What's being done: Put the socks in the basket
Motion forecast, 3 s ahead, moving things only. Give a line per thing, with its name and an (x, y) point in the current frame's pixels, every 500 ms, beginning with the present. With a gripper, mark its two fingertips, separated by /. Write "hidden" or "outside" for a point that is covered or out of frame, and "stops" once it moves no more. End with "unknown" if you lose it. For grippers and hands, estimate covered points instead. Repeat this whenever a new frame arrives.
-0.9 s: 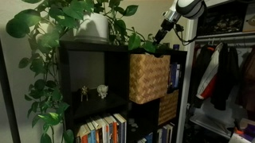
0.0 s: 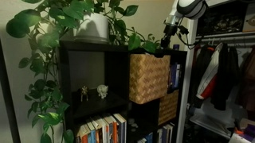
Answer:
woven basket: (148, 78) (148, 78) (148, 78) (147, 78) (146, 77) (145, 76) (144, 76)
gripper: (161, 53)/(161, 53) (162, 54)/(162, 54) (163, 63)/(163, 63) (158, 63)/(158, 63) (155, 63)/(154, 63) (152, 63)/(151, 63) (151, 63)/(151, 63)

